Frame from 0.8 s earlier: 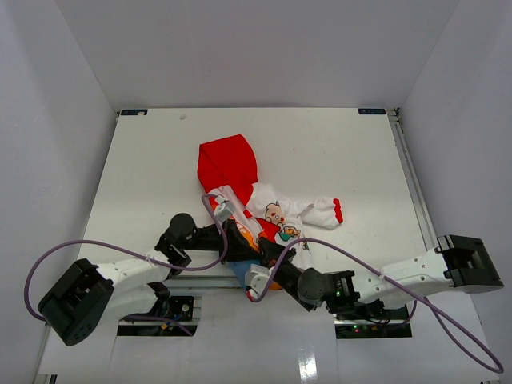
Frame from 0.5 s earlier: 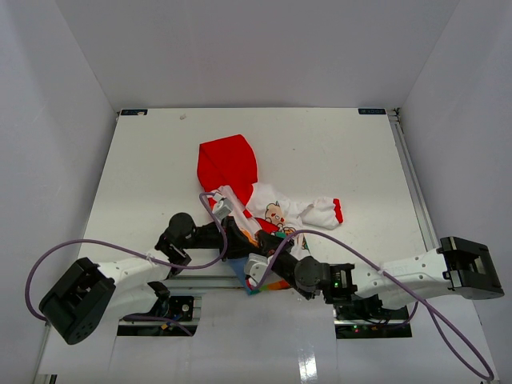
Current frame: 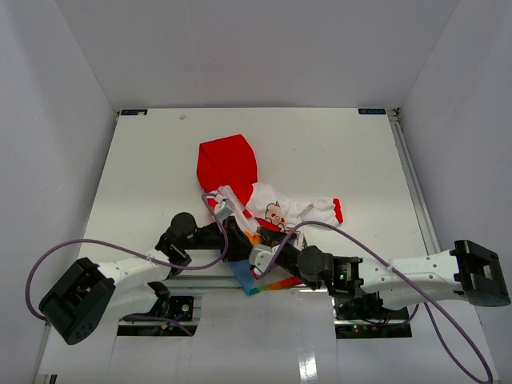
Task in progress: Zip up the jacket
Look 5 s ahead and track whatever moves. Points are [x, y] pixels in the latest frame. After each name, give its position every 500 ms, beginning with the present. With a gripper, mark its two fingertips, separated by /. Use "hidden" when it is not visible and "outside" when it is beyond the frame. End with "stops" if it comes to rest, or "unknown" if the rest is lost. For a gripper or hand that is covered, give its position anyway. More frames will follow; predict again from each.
robot's left gripper: [261, 251]/[261, 254] [252, 245]/[255, 250] [247, 255]/[251, 255] [249, 254]/[252, 253] [252, 250]/[253, 250] [252, 251]/[252, 251] [252, 258]/[252, 258] [250, 256]/[250, 256] [249, 253]/[249, 253] [250, 255]/[250, 255] [250, 264]/[250, 264]
robot's right gripper: [260, 227]/[260, 227] [261, 238]/[261, 238] [251, 244]/[251, 244] [251, 242]/[251, 242] [250, 244]/[250, 244] [255, 243]/[255, 243] [247, 242]/[247, 242] [243, 234]/[243, 234] [242, 227]/[242, 227] [239, 222]/[239, 222] [240, 193]/[240, 193]

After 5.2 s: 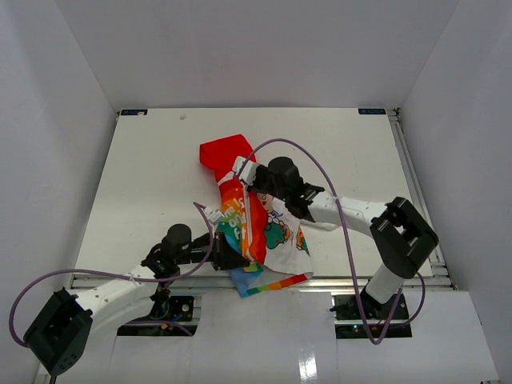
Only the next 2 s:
colorful jacket with red hood: [261, 218] [266, 210] [262, 191] [261, 178] [261, 177]
robot's left gripper: [250, 263]/[250, 263] [250, 247]/[250, 247] [243, 246]/[250, 247] [237, 224]/[247, 225] [222, 193]/[242, 199]
robot's right gripper: [248, 172]/[248, 172] [250, 140]/[250, 140] [251, 118]/[254, 114] [250, 129]/[268, 111] [285, 188]/[308, 181]

